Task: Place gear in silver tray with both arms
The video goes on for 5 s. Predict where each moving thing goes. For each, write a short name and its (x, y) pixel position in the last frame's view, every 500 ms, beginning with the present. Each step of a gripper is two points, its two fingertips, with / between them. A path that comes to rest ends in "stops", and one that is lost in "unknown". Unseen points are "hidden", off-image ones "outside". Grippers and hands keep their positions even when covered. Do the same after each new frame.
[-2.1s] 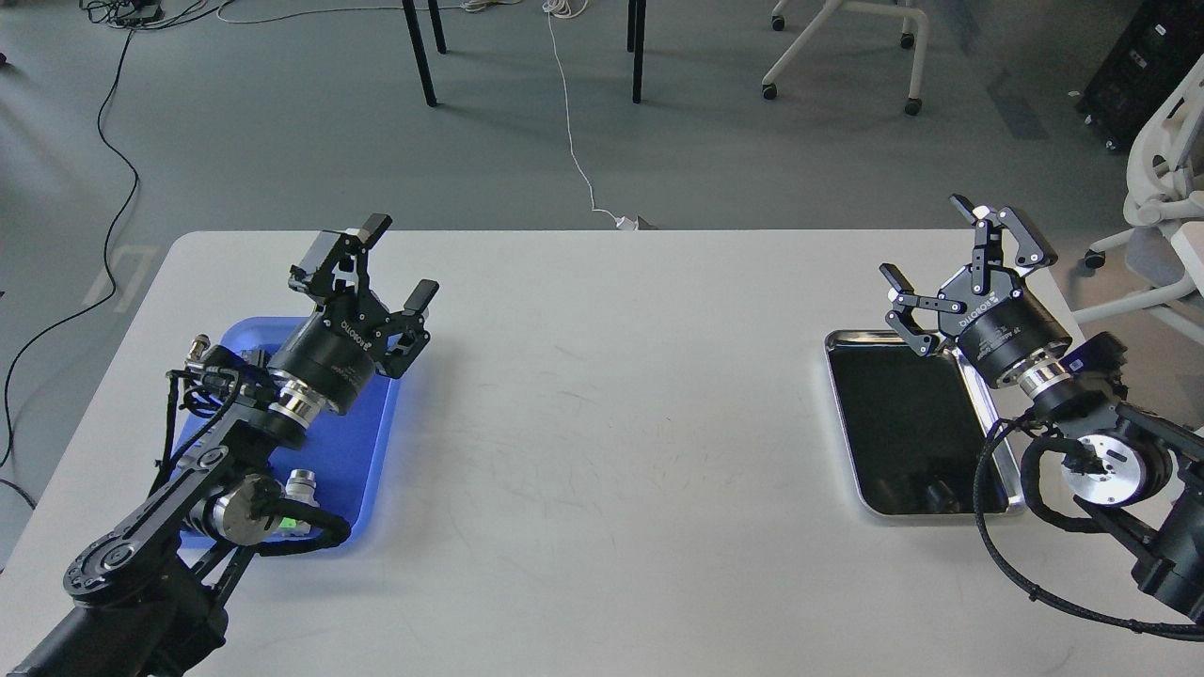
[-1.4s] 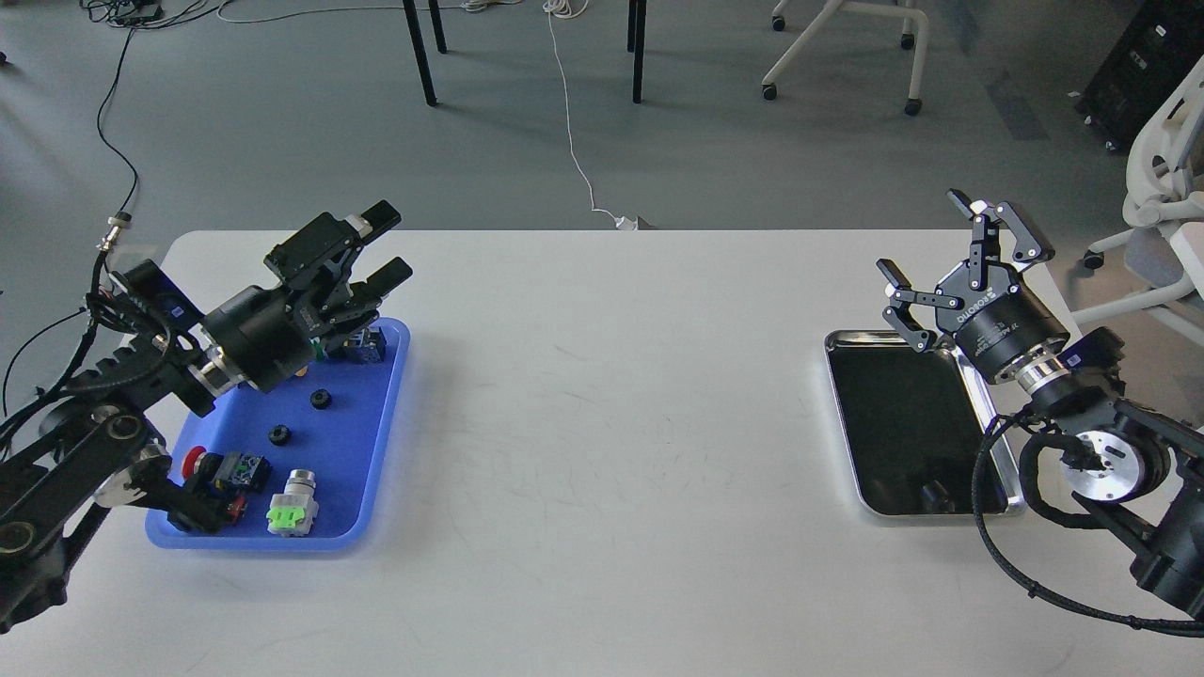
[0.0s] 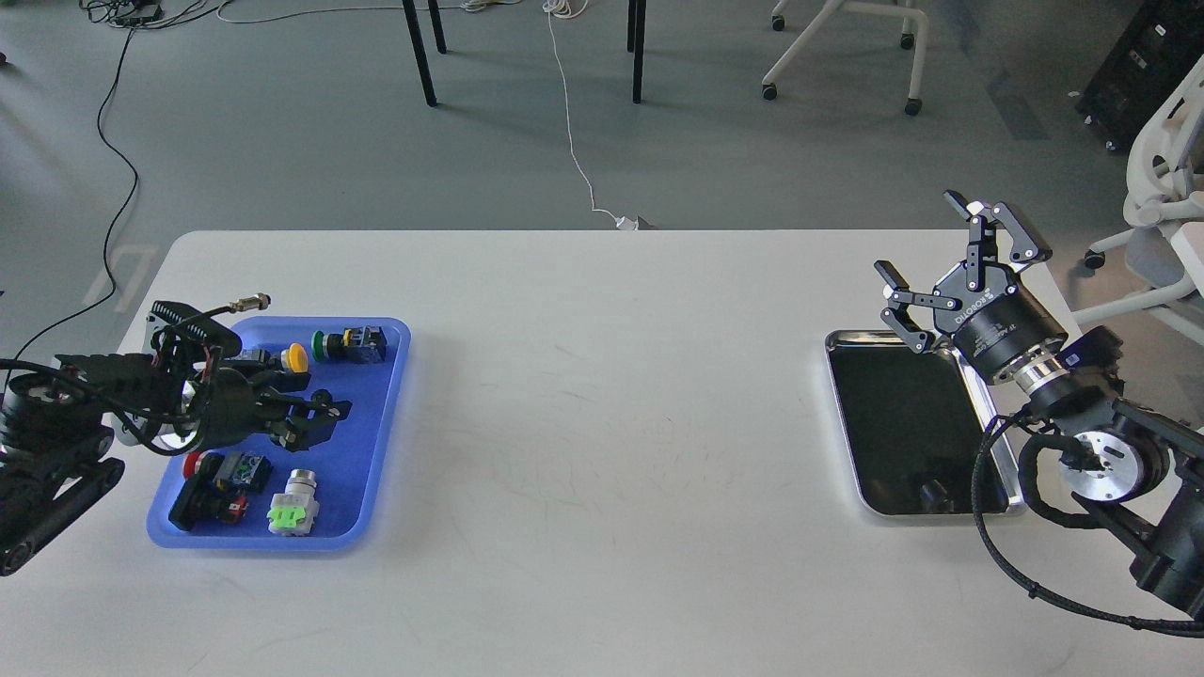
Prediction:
robot's left gripper: (347, 407)/(310, 383) (335, 404)/(308, 389) (329, 406)/(318, 400) (379, 364)/(371, 357) (555, 366)/(548, 356) (693, 447)/(686, 435) (666, 454)/(659, 441) (676, 450)/(667, 433) (698, 487)/(677, 438) (755, 448)/(716, 389) (553, 188)/(566, 249)
robot's right gripper: (946, 195)/(882, 259) (943, 196)/(879, 260) (944, 195)/(880, 259) (945, 193)/(881, 257) (964, 200)/(899, 263) (985, 207)/(921, 269) (986, 212)/(922, 273) (984, 216)/(920, 277) (986, 220)/(923, 281) (985, 224)/(922, 286) (891, 198)/(861, 267)

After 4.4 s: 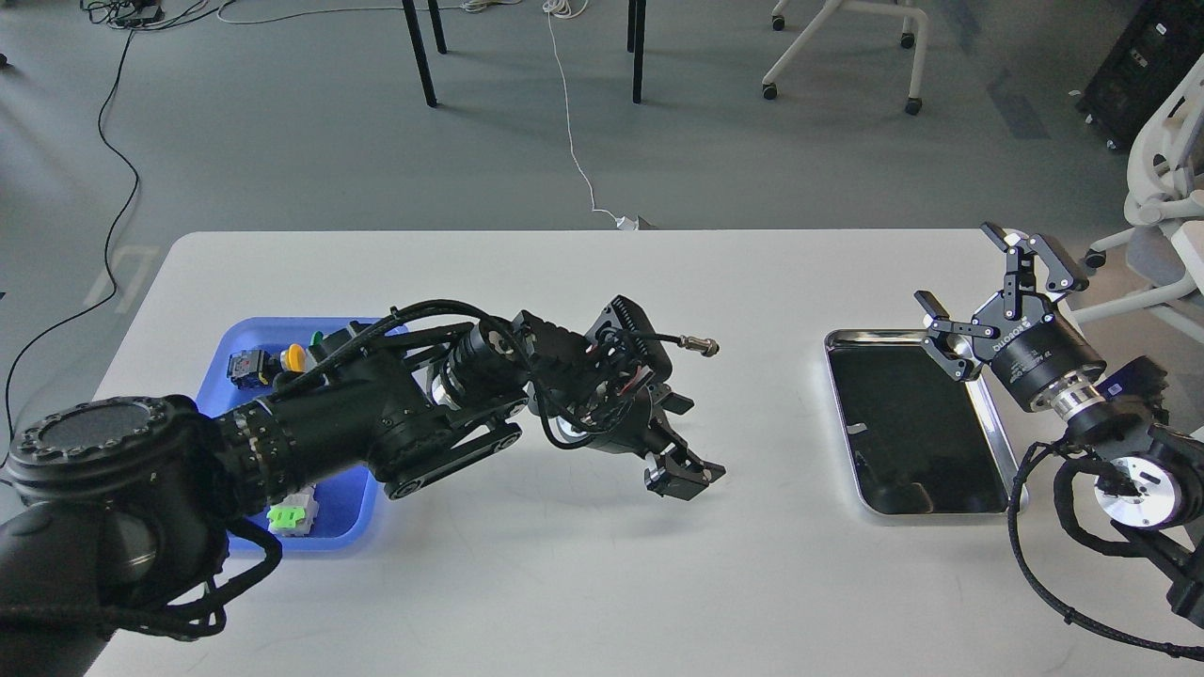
small black gear: hidden hidden (677, 468) (677, 468) (677, 468) (677, 468) (677, 468) hidden hidden hidden (907, 391)
robot's left gripper: (731, 466)/(696, 403) (595, 199)/(597, 256) (388, 137)/(446, 200) (376, 151)/(436, 213) (382, 155)/(441, 218) stops
robot's right gripper: (984, 226)/(922, 288) (916, 197)/(878, 266) (701, 324)/(745, 331) (684, 461)/(716, 407) (663, 487)/(679, 441) (666, 487)/(677, 454) (676, 478)/(680, 466) (682, 452)/(685, 444) (874, 351)/(879, 343) (932, 377)/(940, 367) (901, 404)/(933, 360)

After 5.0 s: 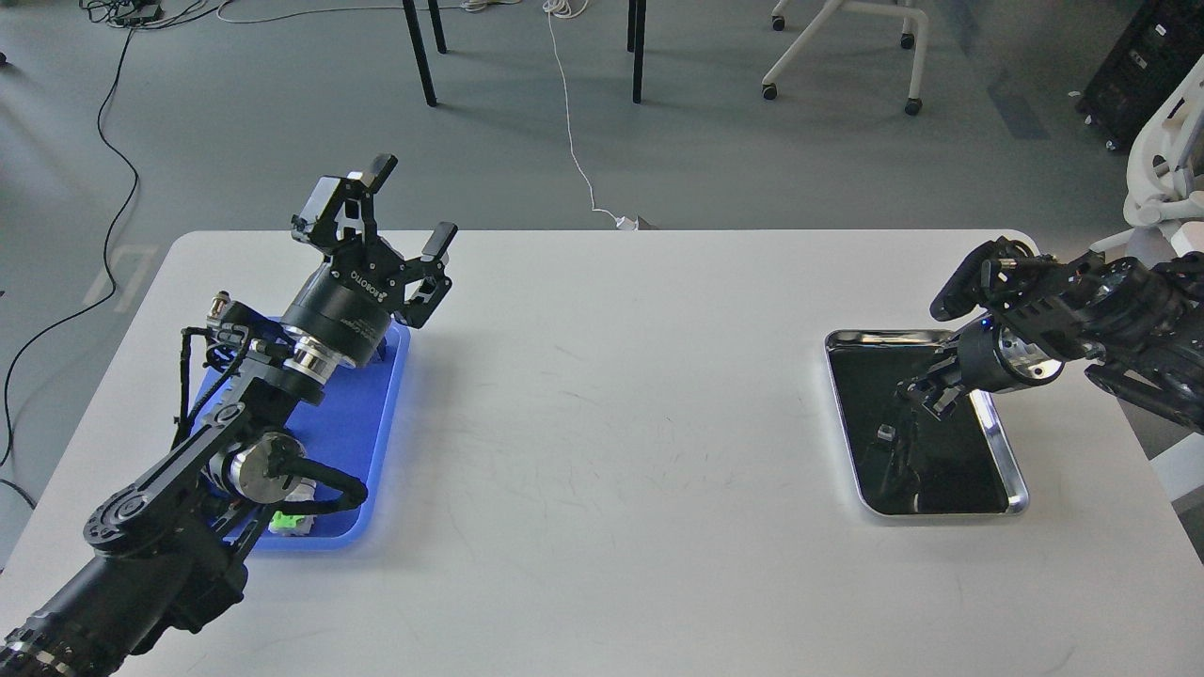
robot's left gripper: (387, 162)/(446, 224) (381, 160)/(441, 221) (362, 166)/(399, 228) (311, 387)/(255, 364) (297, 431)/(251, 395) (300, 442)/(265, 414) (295, 438)/(279, 425) (291, 432)/(282, 425) (445, 346)/(438, 336) (664, 433)/(659, 420) (689, 453)/(683, 440)
robot's right gripper: (902, 403)/(932, 361) (823, 308)/(876, 285) (825, 175)/(812, 240) (875, 157)/(834, 225) (884, 155)/(832, 222) (884, 155)/(831, 222) (884, 155)/(831, 222) (884, 155)/(832, 222) (891, 152)/(838, 220) (880, 65)/(825, 141) (844, 68)/(801, 146)

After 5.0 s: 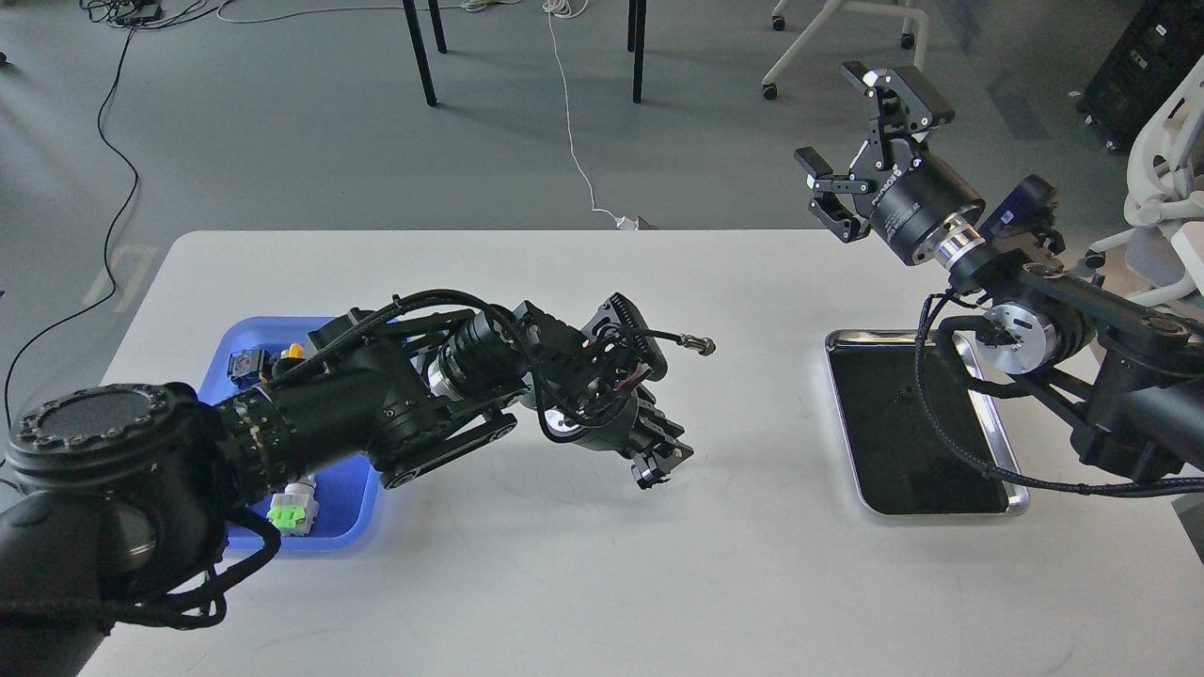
robot's left gripper: (686, 453)/(680, 440) (676, 466)/(660, 434) (733, 416)/(688, 372) (460, 162)/(482, 225) (323, 120)/(382, 184) (326, 125)/(385, 188) (328, 126)/(387, 189) (331, 135)/(389, 198) (327, 135)/(385, 198) (327, 135)/(385, 198) (351, 141)/(409, 204)
robot's right gripper: (844, 69)/(801, 147) (846, 72)/(804, 150) (877, 76)/(837, 154) (766, 310)/(805, 327) (666, 443)/(702, 396) (643, 480)/(660, 437) (634, 476)/(649, 436) (645, 474)/(656, 444) (645, 466)/(649, 456) (683, 418)/(688, 408) (913, 384)/(919, 374)

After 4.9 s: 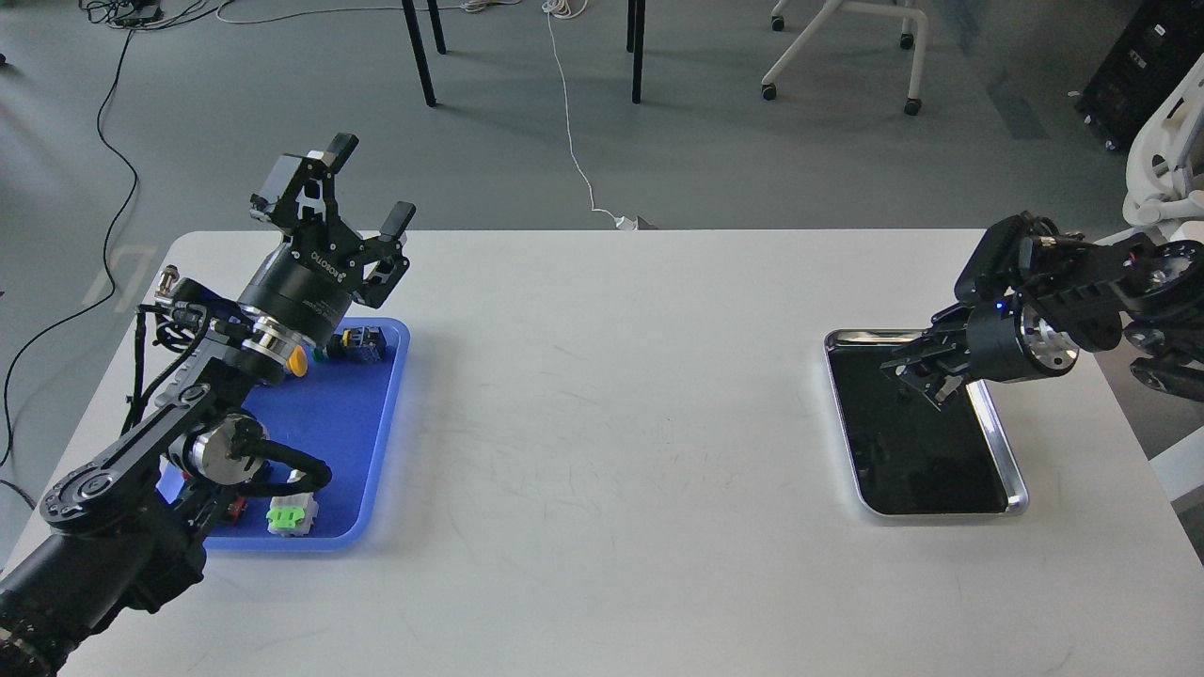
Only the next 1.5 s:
robot's left gripper: (346, 141)/(403, 204) (359, 140)/(417, 203) (354, 137)/(412, 200) (380, 172)/(435, 232)
robot's right gripper: (882, 370)/(888, 360) (928, 445)/(945, 423) (865, 358)/(915, 326) (875, 155)/(872, 220)

